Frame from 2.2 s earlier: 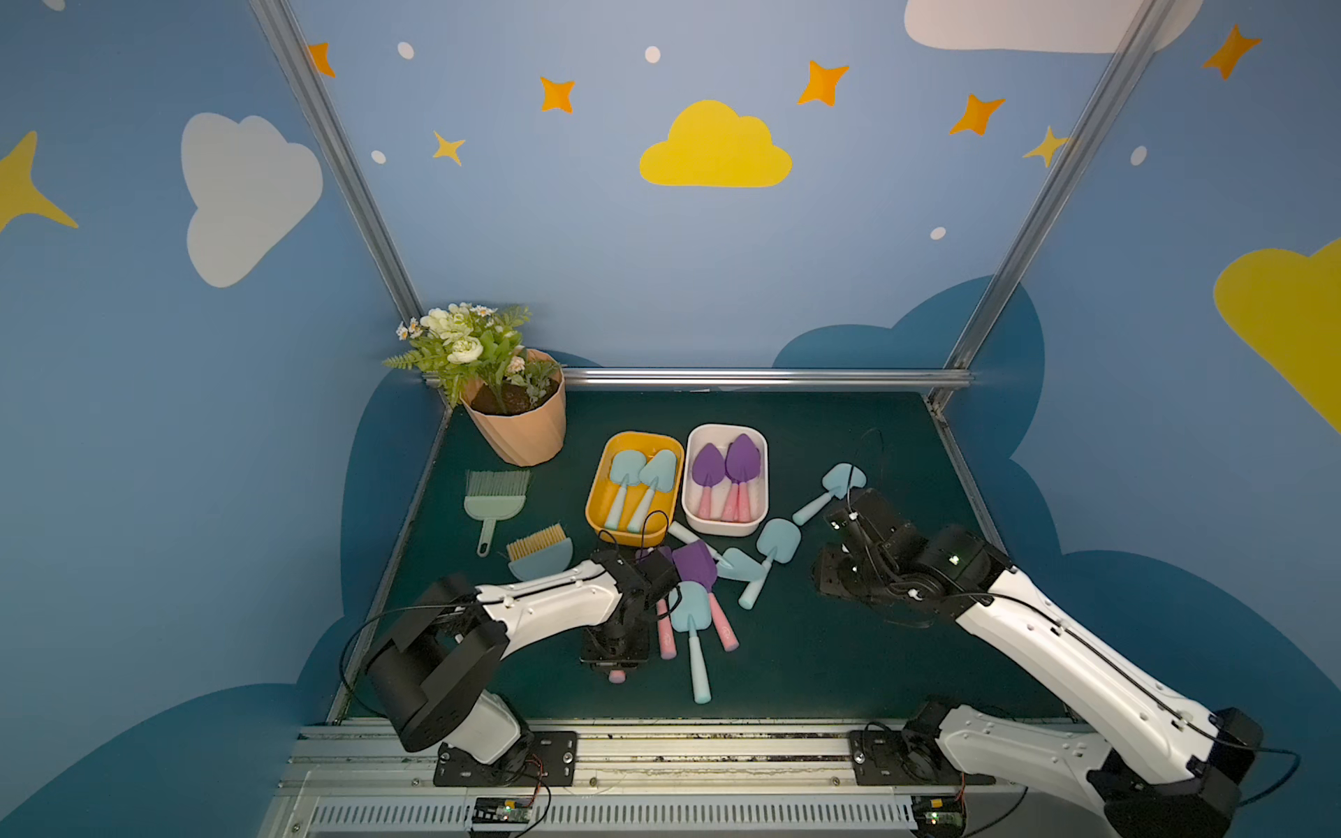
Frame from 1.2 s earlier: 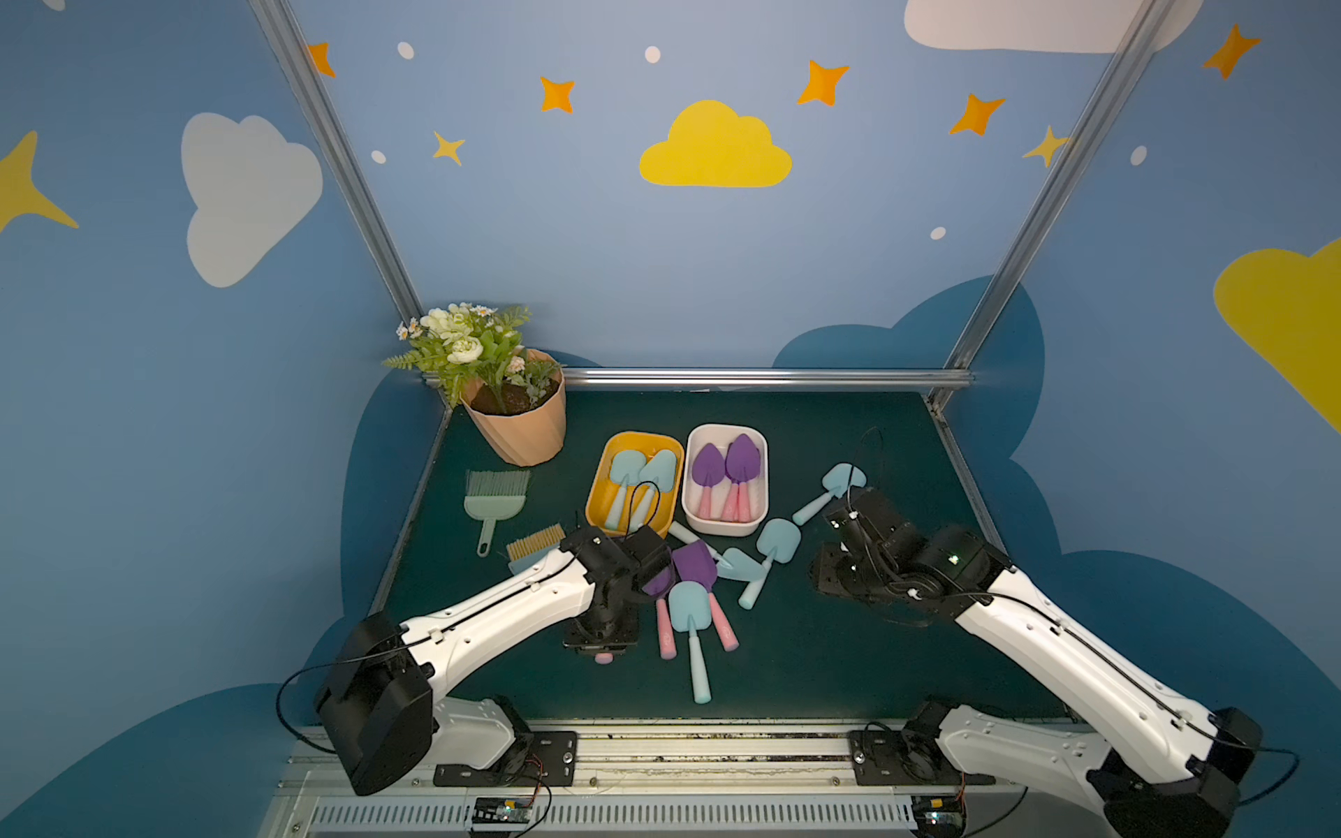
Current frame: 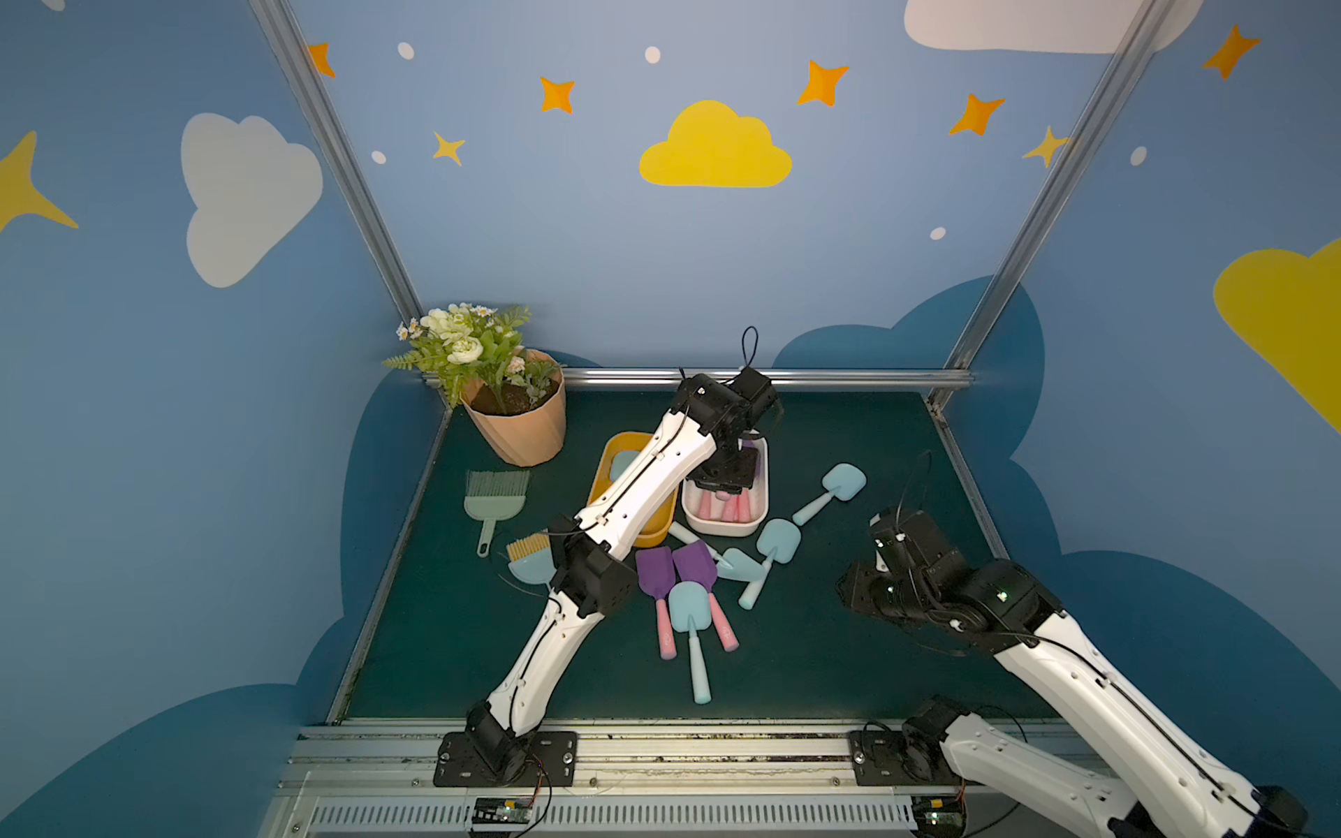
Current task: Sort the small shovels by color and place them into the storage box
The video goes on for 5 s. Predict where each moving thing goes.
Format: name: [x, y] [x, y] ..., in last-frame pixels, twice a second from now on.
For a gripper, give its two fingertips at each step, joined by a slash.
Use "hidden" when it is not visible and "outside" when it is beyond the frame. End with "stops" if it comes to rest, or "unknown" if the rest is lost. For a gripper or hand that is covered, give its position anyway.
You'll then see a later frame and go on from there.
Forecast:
robot's left gripper: [721, 485]/[725, 485] [719, 496]/[723, 497] [714, 501]/[718, 501] [711, 507]/[714, 507] [709, 512]/[712, 512] [708, 512]/[711, 513] [707, 512]/[712, 513] [707, 514]/[713, 514] [705, 514]/[715, 515] [704, 512]/[717, 513] [709, 494]/[724, 495]

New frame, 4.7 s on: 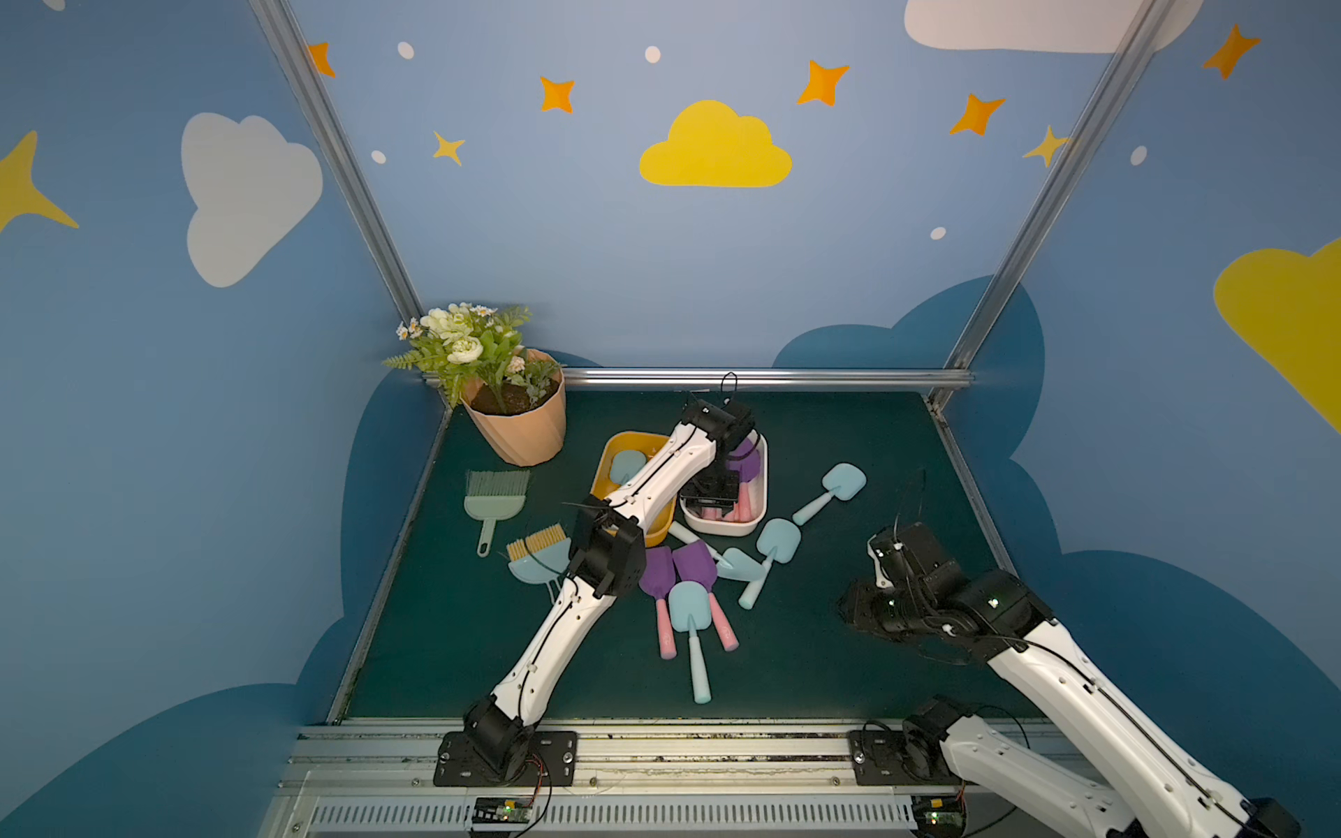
robot's left gripper: [704, 509]/[718, 510] [711, 480]/[728, 480] [685, 463]/[705, 465] [612, 520]/[636, 520] [571, 580]/[600, 576] [596, 620]/[629, 615] [642, 638]/[674, 636] [652, 641]/[678, 640] [652, 636]/[672, 636] [650, 636]/[663, 636] [651, 640]/[661, 640]
robot's right gripper: [838, 606]/[860, 613] [838, 603]/[861, 610] [841, 583]/[863, 590] [841, 579]/[864, 587] [836, 581]/[859, 590] [834, 590]/[857, 600] stops

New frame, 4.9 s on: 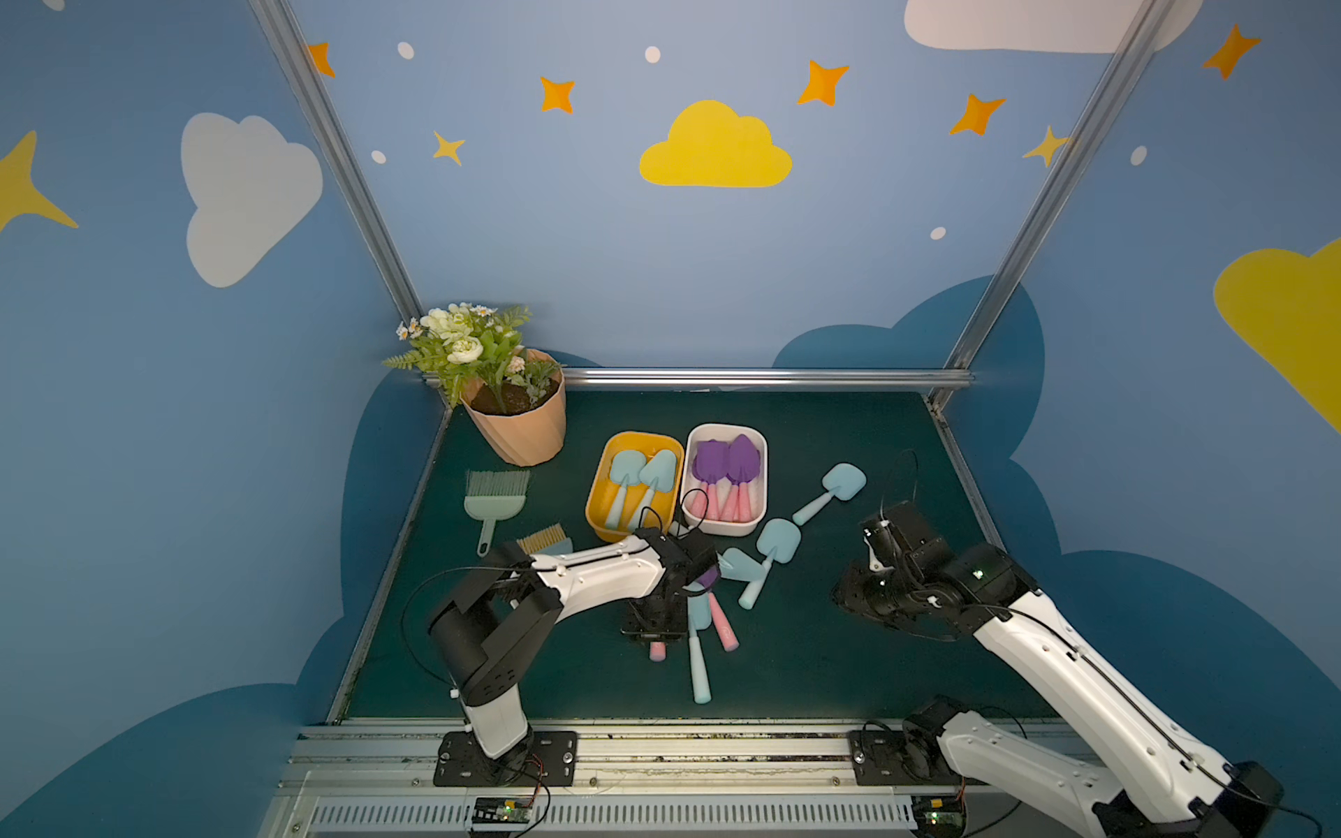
purple square shovel with pink handle: [658, 601] [652, 603] [640, 606] [630, 595] [685, 491] [711, 464] [718, 468] stops
robot's left gripper: [650, 639]/[662, 639] [649, 644]/[653, 644] [633, 648]/[636, 648] [618, 640]/[622, 640] [676, 520]/[680, 520] [711, 485]/[714, 486] [721, 495]/[724, 495] [719, 500]/[722, 500] [712, 508]/[715, 509] stops

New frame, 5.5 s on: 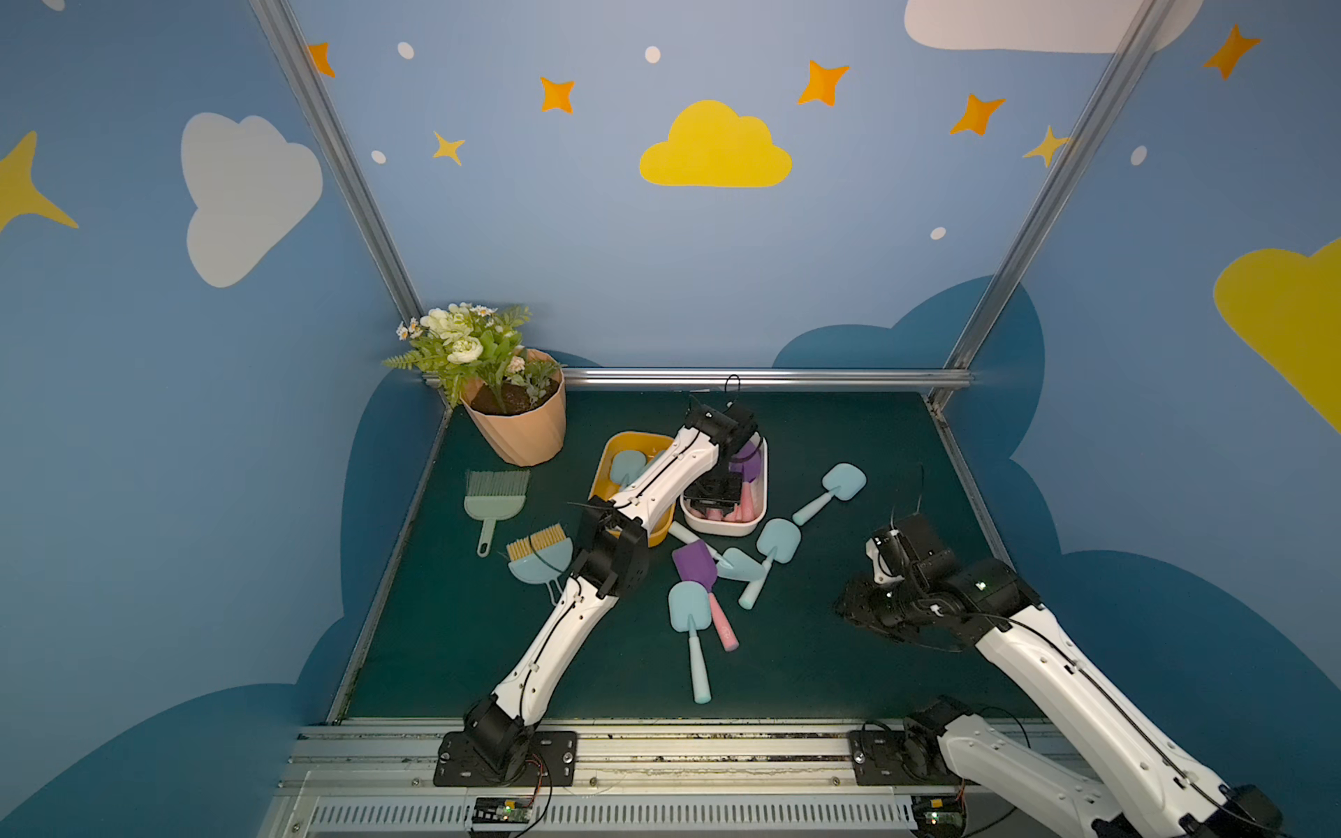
light blue shovel: [832, 492] [832, 492] [832, 492] [832, 492] [832, 492] [832, 492] [832, 492] [831, 491] [832, 487] [838, 478] [789, 454]
robot's left gripper: [708, 509]/[719, 510] [710, 499]/[723, 501] [721, 472]/[737, 474] [666, 461]/[686, 465] [582, 515]/[607, 514] [554, 546]/[581, 543] [553, 552]/[581, 547] [551, 553]/[579, 548] [550, 554]/[578, 549] [547, 557]/[575, 552] [540, 559]/[568, 553]
robot's right gripper: [834, 607]/[857, 616] [834, 607]/[857, 616] [840, 584]/[862, 594] [844, 542]/[866, 555] [822, 508]/[840, 525] [804, 495]/[821, 511] [800, 503]/[816, 519] [794, 512]/[808, 525] [797, 517]/[805, 524] [814, 512]/[823, 518] [815, 507]/[826, 512]

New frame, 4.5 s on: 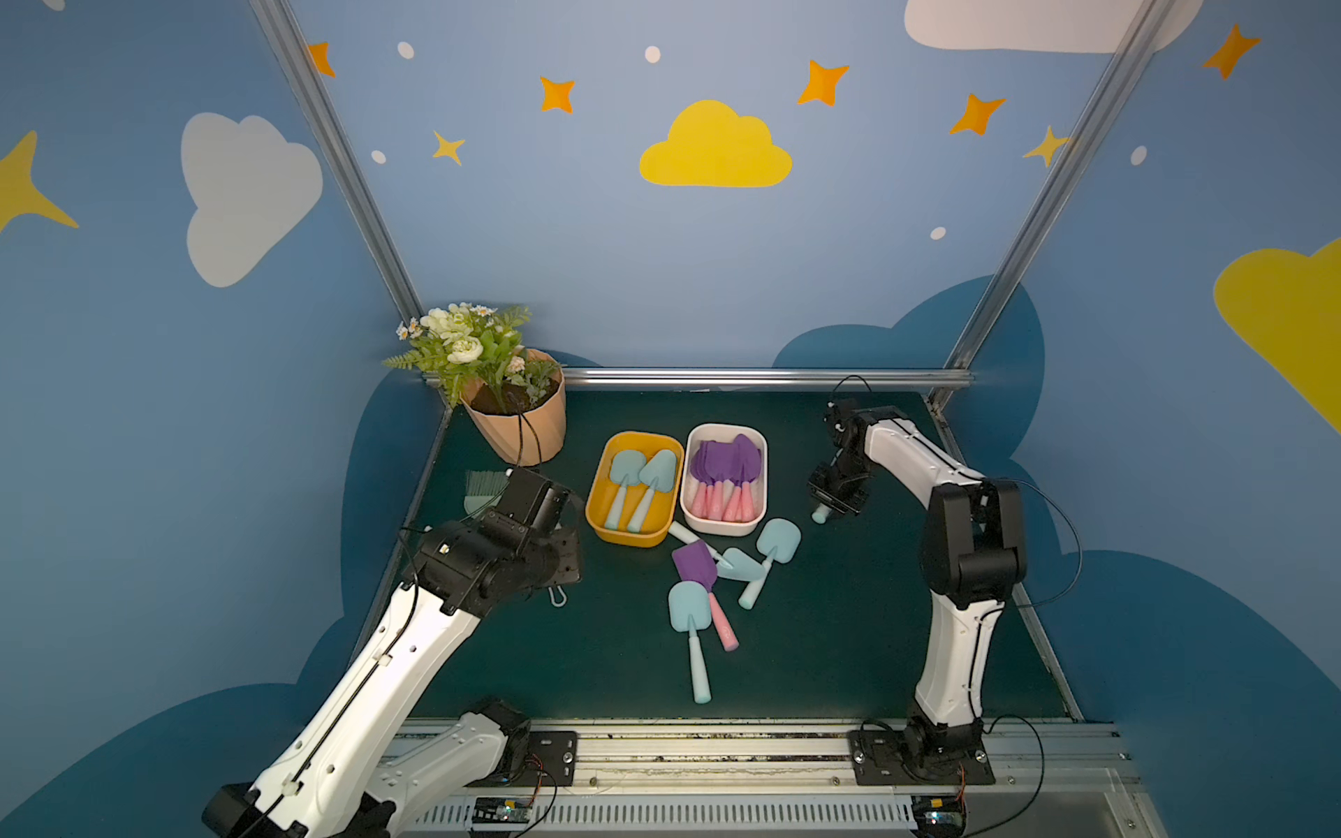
light blue shovel: [838, 478] [789, 454] [735, 437] [671, 445] [652, 459] [649, 472] [650, 478] [651, 484] stops
robot's right gripper: [814, 512]/[823, 518] [815, 507]/[826, 512] [721, 480]/[733, 483] [660, 485]/[671, 488] [629, 494]/[639, 497] [634, 498]/[644, 501] [638, 502]/[648, 506] [640, 510]/[650, 513] [641, 516]/[651, 519] stops

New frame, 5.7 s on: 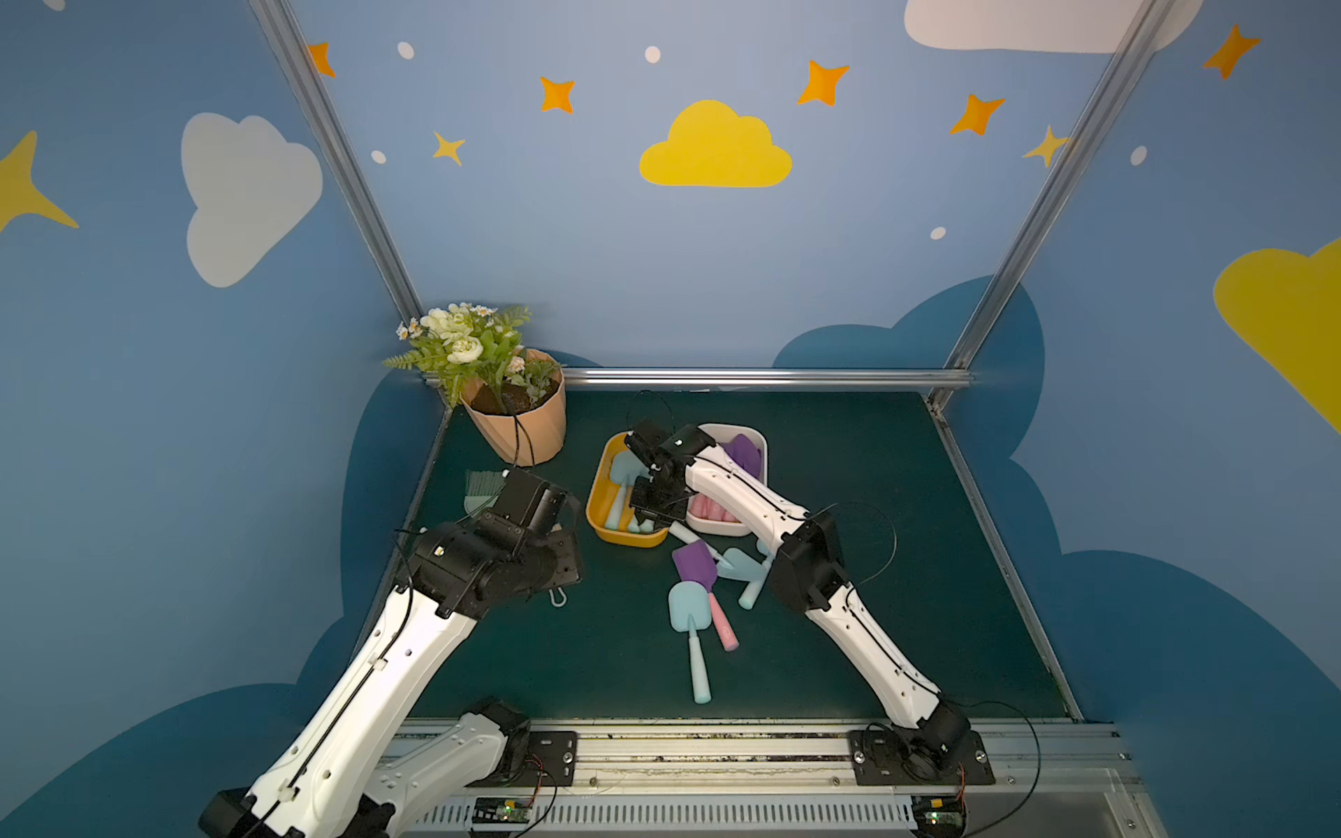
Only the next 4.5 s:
robot's left gripper: [546, 561]/[574, 554] [546, 561]/[574, 554] [546, 561]/[574, 554] [546, 563]/[574, 555] [575, 574]/[604, 569] [646, 632]/[675, 632] [682, 672]/[718, 670] [682, 689]/[718, 685] [700, 689]/[723, 687] [691, 692]/[704, 691]
robot's right gripper: [642, 521]/[652, 524] [641, 520]/[653, 524] [643, 513]/[659, 518] [652, 471]/[670, 475] [726, 505]/[746, 507] [814, 550]/[836, 554] [859, 549]/[882, 555] stops

